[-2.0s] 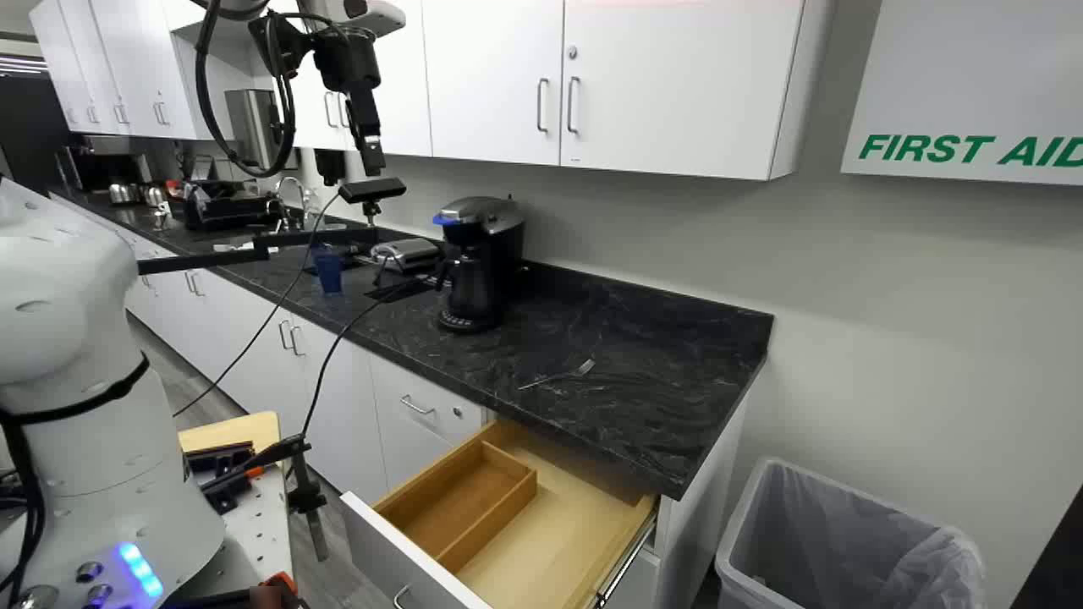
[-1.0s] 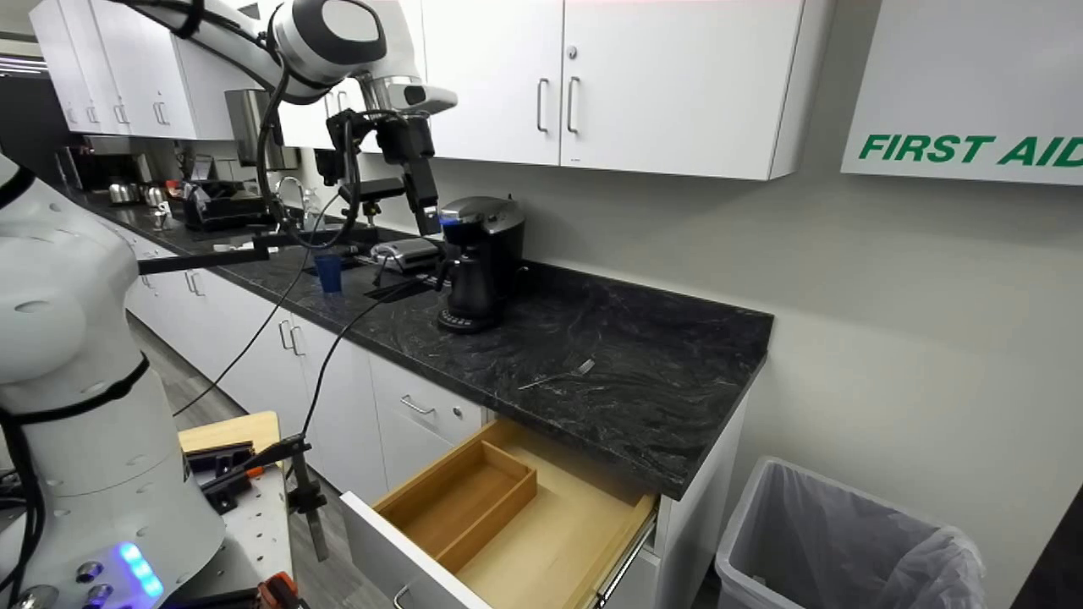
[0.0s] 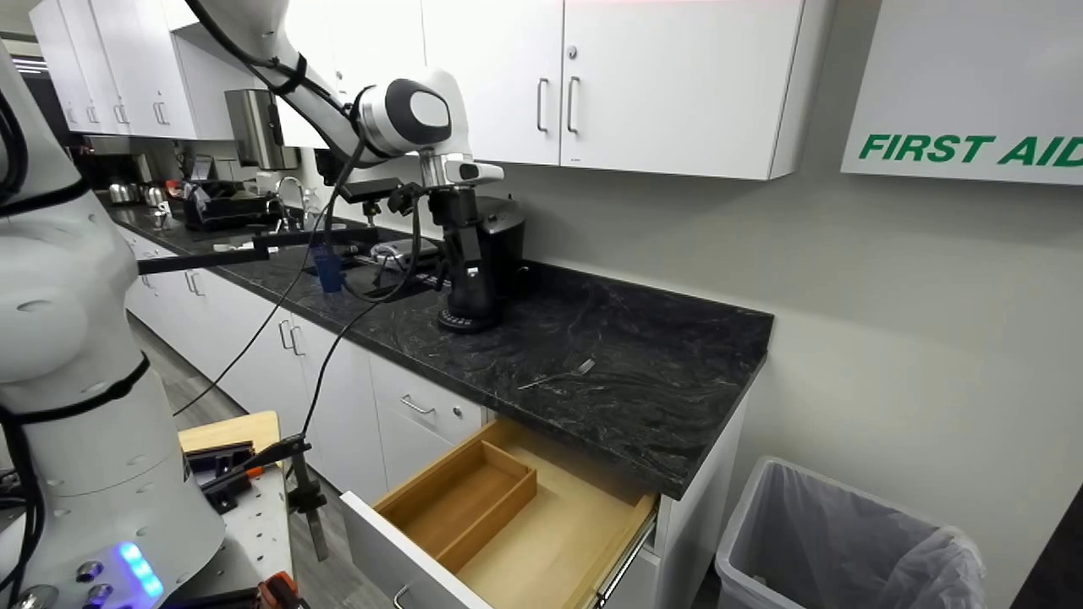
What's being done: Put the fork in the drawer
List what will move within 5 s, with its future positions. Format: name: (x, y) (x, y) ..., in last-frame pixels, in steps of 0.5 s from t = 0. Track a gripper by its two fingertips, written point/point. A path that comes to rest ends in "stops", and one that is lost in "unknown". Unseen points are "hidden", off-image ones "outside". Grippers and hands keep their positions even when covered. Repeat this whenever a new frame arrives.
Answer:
gripper: (476, 289)/(465, 287) (484, 290)/(472, 287) (497, 305)/(488, 303) (519, 339)/(510, 336) (531, 345)/(517, 335) (554, 361)/(536, 347) (551, 363)/(532, 346) (560, 362)/(538, 346) (569, 365)/(547, 351) (577, 379)/(555, 365) (577, 377)/(560, 367)

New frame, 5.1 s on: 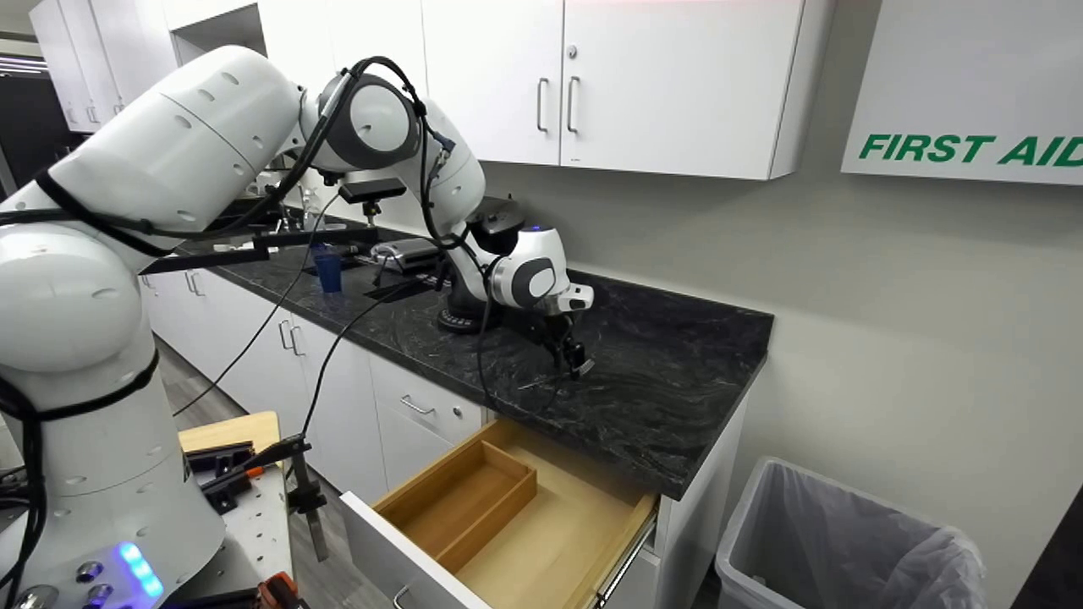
silver fork: (560, 376) (560, 376) (561, 367) (563, 358) (559, 353) (544, 355) (516, 371) (482, 391) (458, 408) (460, 414) (461, 423)
gripper: (576, 376)/(561, 367) (574, 375)/(570, 373) (574, 374)/(573, 373) (581, 363)/(580, 363) (574, 352)/(573, 352) (551, 354)/(550, 354) (520, 371)/(519, 371) (486, 393)/(484, 393) (466, 412)/(465, 412) (472, 419)/(471, 419) (475, 426)/(474, 425)

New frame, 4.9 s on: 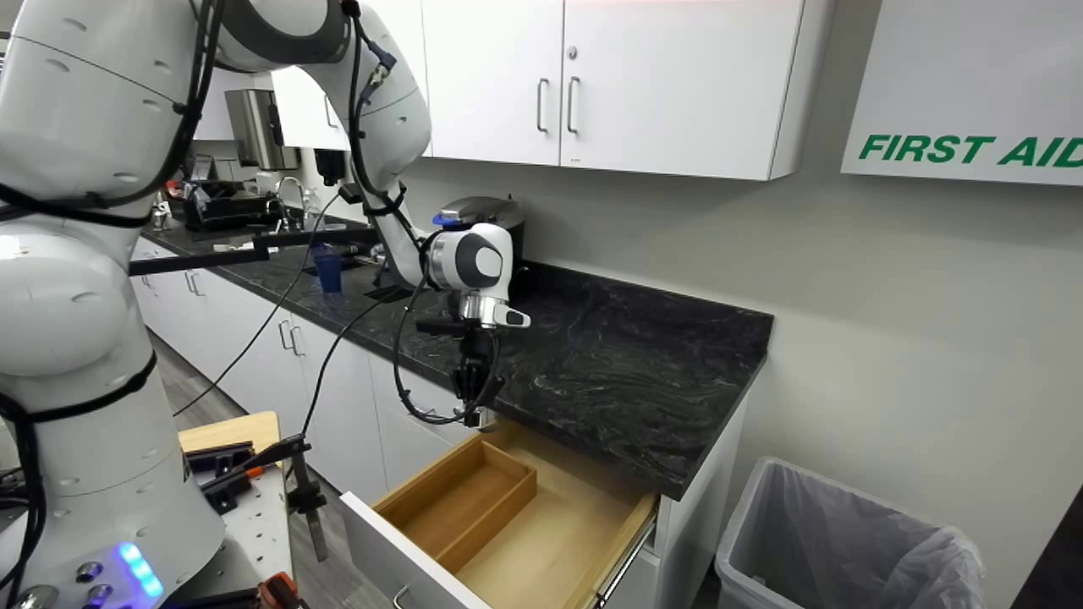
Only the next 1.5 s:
silver fork: (462, 421) (456, 433) (451, 447) (456, 492)
gripper: (475, 425)/(473, 424) (473, 436)/(472, 435) (466, 443)/(464, 442) (471, 448)/(453, 439)

